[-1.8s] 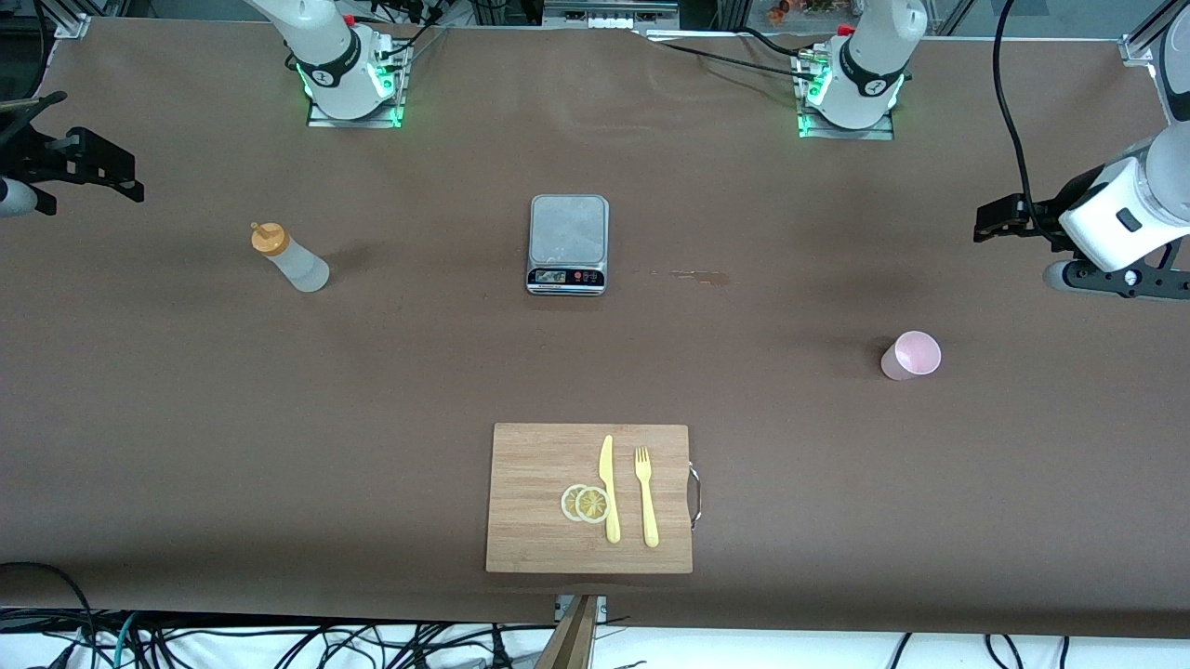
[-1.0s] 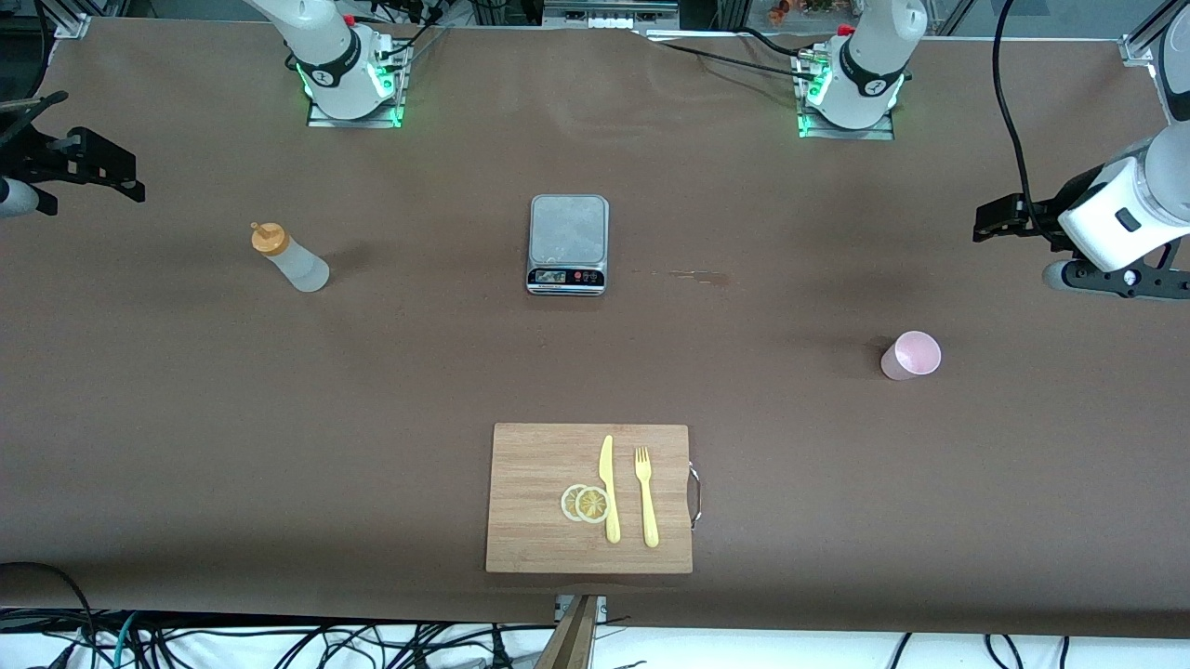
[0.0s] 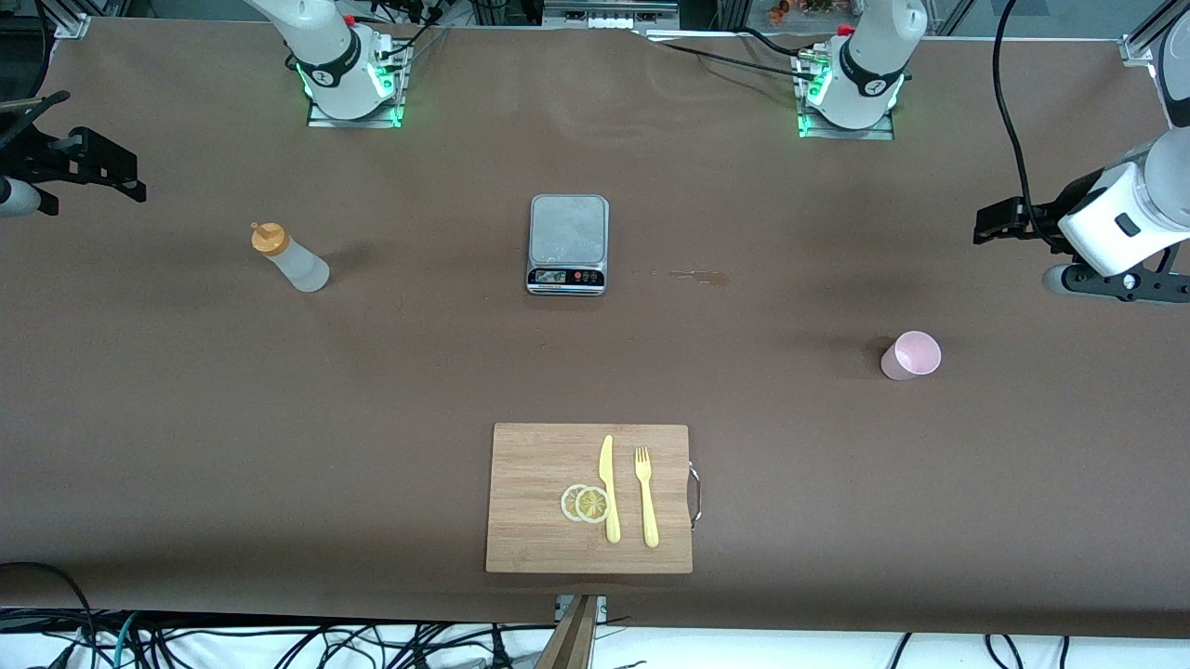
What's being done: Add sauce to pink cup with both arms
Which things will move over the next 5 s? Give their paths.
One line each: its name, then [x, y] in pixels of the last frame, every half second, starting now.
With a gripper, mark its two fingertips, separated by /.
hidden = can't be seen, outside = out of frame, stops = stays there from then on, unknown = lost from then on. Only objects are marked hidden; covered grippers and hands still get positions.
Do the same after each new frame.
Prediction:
pink cup: [911, 355] [911, 355] [911, 355] [911, 355] [911, 355] [911, 355] [911, 353] [910, 350] [888, 341] [815, 321] [742, 301]
robot's left gripper: [978, 236]/[1049, 244] [990, 243]/[1060, 249] [979, 290]/[1042, 295] [941, 326]/[996, 334] [920, 340]/[971, 347] [915, 341]/[964, 347] [921, 341]/[955, 346] [929, 345]/[941, 346] [931, 349]/[933, 349] [904, 352]/[906, 352] [792, 319]/[794, 320]

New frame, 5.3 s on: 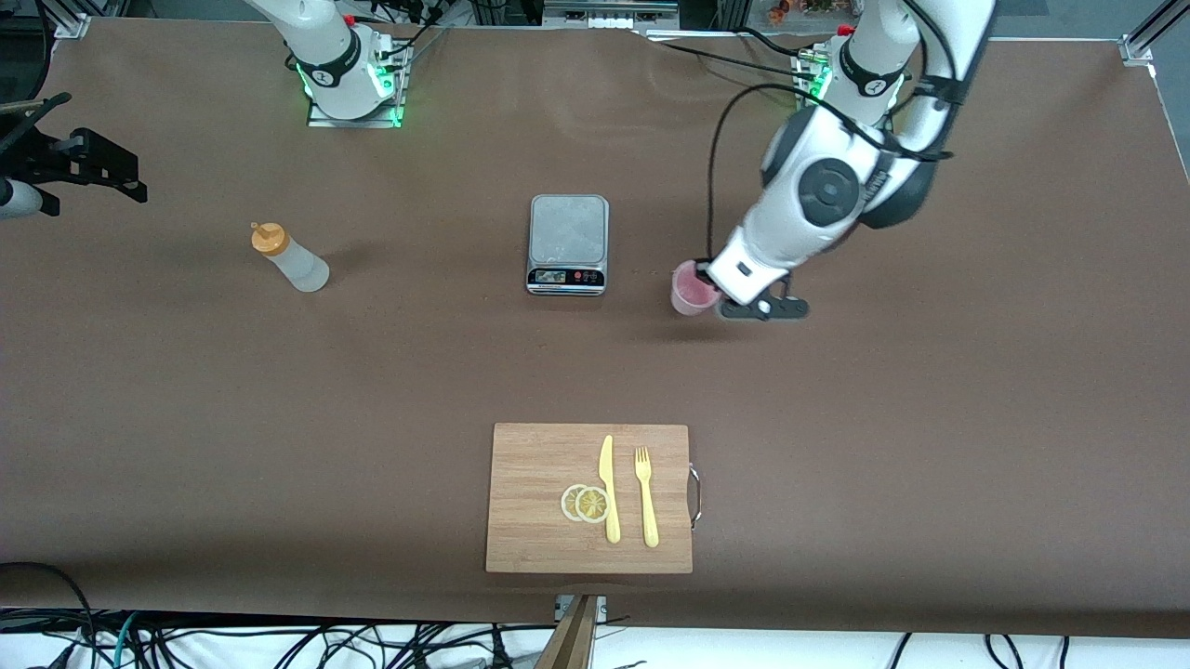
pink cup: [695, 288] [651, 269] [606, 249] [563, 230] stops
robot's left gripper: [717, 284]/[719, 284] [637, 236]/[639, 236] [593, 222]/[594, 222] [582, 222]/[584, 222] [574, 223]/[591, 223] [556, 208]/[608, 207] [636, 222]/[697, 223] [775, 270]/[840, 273] [931, 278]/[998, 280] [996, 247]/[1063, 246] [975, 240]/[1042, 243]
robot's right gripper: [59, 208]/[140, 196] [59, 208]/[140, 196] [59, 208]/[140, 196] [59, 208]/[140, 196] [59, 208]/[140, 196] [59, 208]/[140, 196] [60, 208]/[141, 196] [59, 208]/[140, 196] [68, 215]/[147, 203] [116, 200]/[184, 181] [105, 233]/[142, 177]

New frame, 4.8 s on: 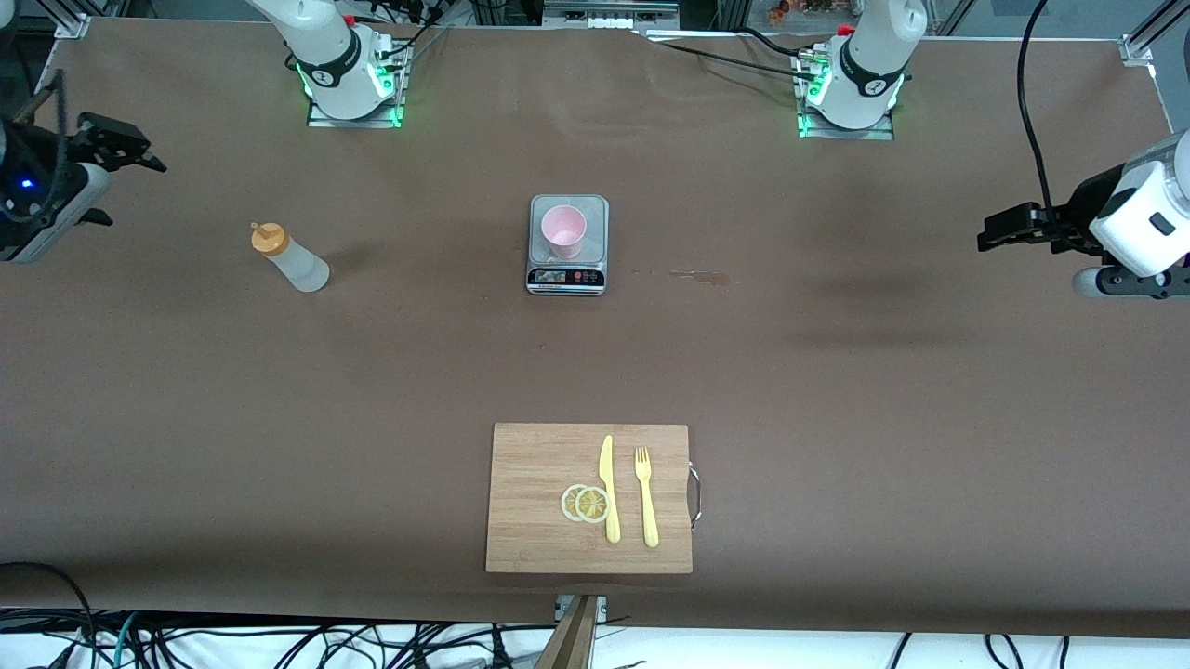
sauce bottle with orange cap: [292, 258] [292, 258] [292, 258] [292, 258] [293, 259] [303, 265] [326, 276] [369, 277] [424, 262] [449, 239] [465, 213]
robot's right gripper: [109, 216]/[159, 168] [135, 264]/[144, 203] [197, 288]/[190, 235] [269, 279]/[258, 235] [301, 275]/[293, 232] [322, 272]/[318, 249] [346, 291]/[343, 276] [395, 290]/[393, 278] [446, 271]/[445, 259] [469, 251]/[470, 238] [474, 225]/[476, 213]

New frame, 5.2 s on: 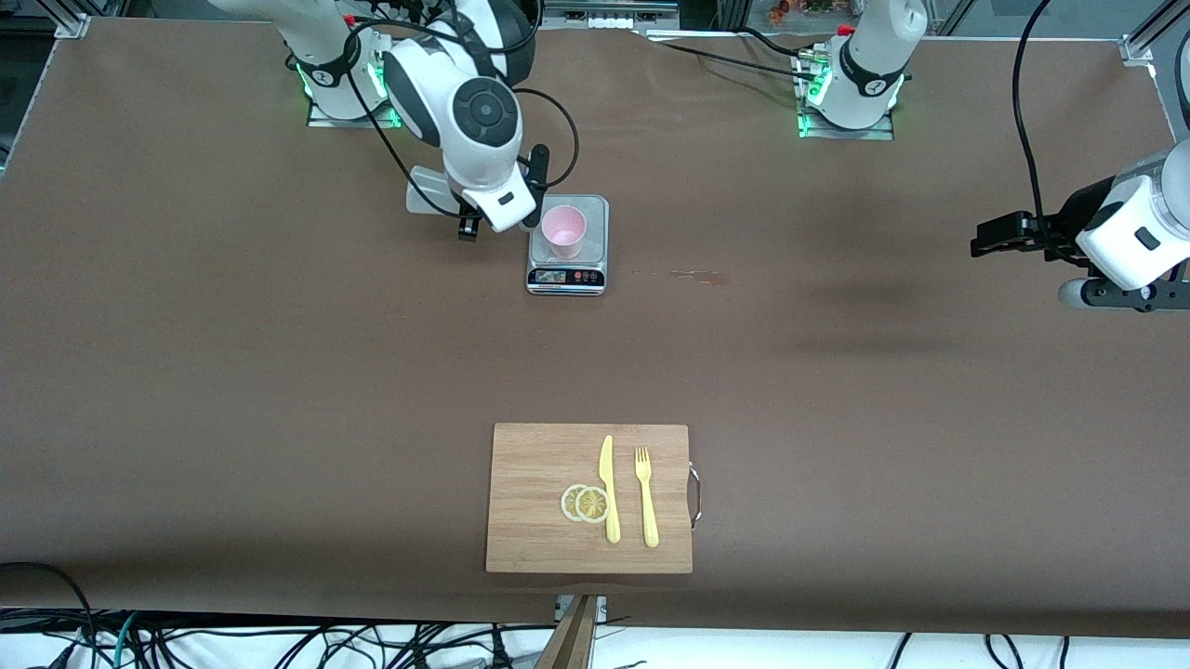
sauce bottle with orange cap: [469, 199] [480, 190] [472, 191] [415, 201] [359, 234] [313, 267] [336, 294] [366, 305] [388, 310] stops
robot's right gripper: [470, 218]/[472, 206] [477, 208]/[479, 196] [477, 207]/[480, 195] [432, 221]/[435, 208] [368, 235]/[368, 220] [338, 279]/[335, 265] [364, 301]/[360, 290] [398, 308]/[396, 298] [420, 305]/[417, 293] [387, 323]/[379, 279] [328, 322]/[315, 275]

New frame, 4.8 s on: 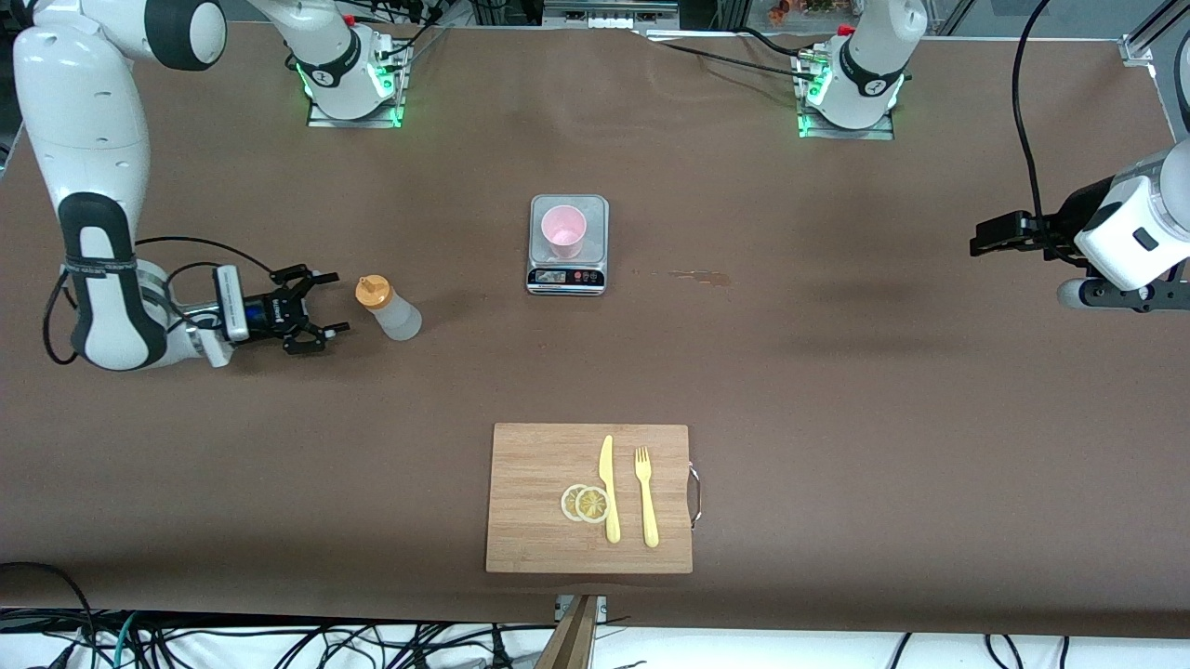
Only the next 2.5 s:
robot's right gripper: [348, 322]/[337, 277] [272, 318]/[259, 265] [197, 287]/[204, 225] [133, 236]/[172, 180] [115, 213]/[178, 172] [93, 218]/[172, 188]

